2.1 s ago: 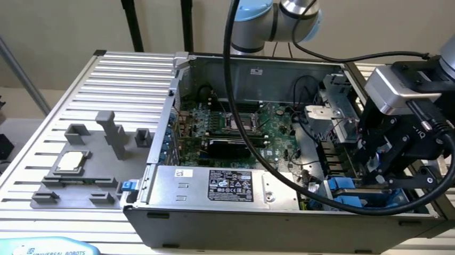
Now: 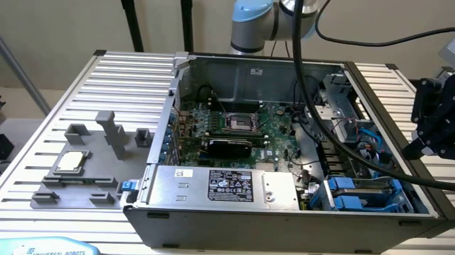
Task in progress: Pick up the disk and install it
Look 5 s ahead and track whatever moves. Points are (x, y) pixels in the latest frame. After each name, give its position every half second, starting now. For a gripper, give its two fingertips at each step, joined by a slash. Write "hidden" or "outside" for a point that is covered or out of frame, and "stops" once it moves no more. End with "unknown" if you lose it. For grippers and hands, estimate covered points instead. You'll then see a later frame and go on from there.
gripper: (408, 156)/(408, 156) (403, 158)/(403, 159) (398, 161)/(398, 161) (388, 162)/(388, 163) (381, 160)/(381, 160) (377, 158)/(377, 158) (369, 154)/(374, 162) (366, 155)/(374, 167) (372, 163)/(379, 175) (380, 169)/(388, 181) (389, 172)/(397, 185)

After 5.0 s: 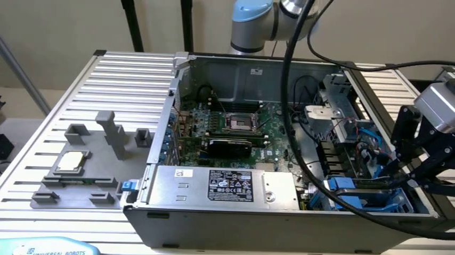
gripper: (389, 172)/(397, 185) (389, 171)/(397, 184) (386, 168)/(394, 181) (385, 170)/(392, 183) (385, 170)/(391, 182) (386, 172)/(390, 179) (386, 174)/(388, 178) (379, 173)/(381, 177) (372, 174)/(374, 178) stops

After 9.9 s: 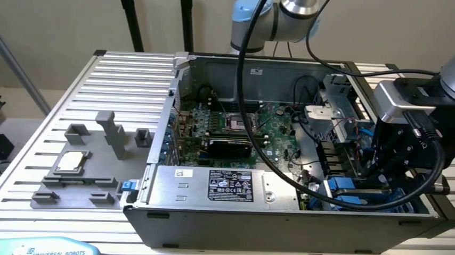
gripper: (370, 178)/(372, 181) (370, 179)/(372, 182) (370, 179)/(371, 183) (369, 180)/(371, 183) (369, 180)/(371, 184) (370, 180)/(371, 184) (369, 178)/(373, 186) (372, 172)/(377, 184) (380, 164)/(386, 176) (388, 155)/(395, 168) (387, 150)/(394, 163)

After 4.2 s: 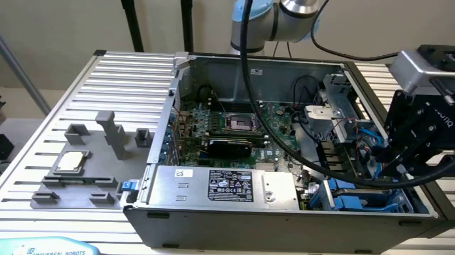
gripper: (383, 161)/(389, 173) (390, 152)/(397, 165) (383, 147)/(390, 160) (378, 143)/(384, 154) (376, 145)/(382, 156) (374, 146)/(380, 157) (373, 147)/(379, 158) (374, 151)/(377, 157) (371, 152)/(373, 155) (364, 153)/(366, 157) (365, 161)/(366, 165)

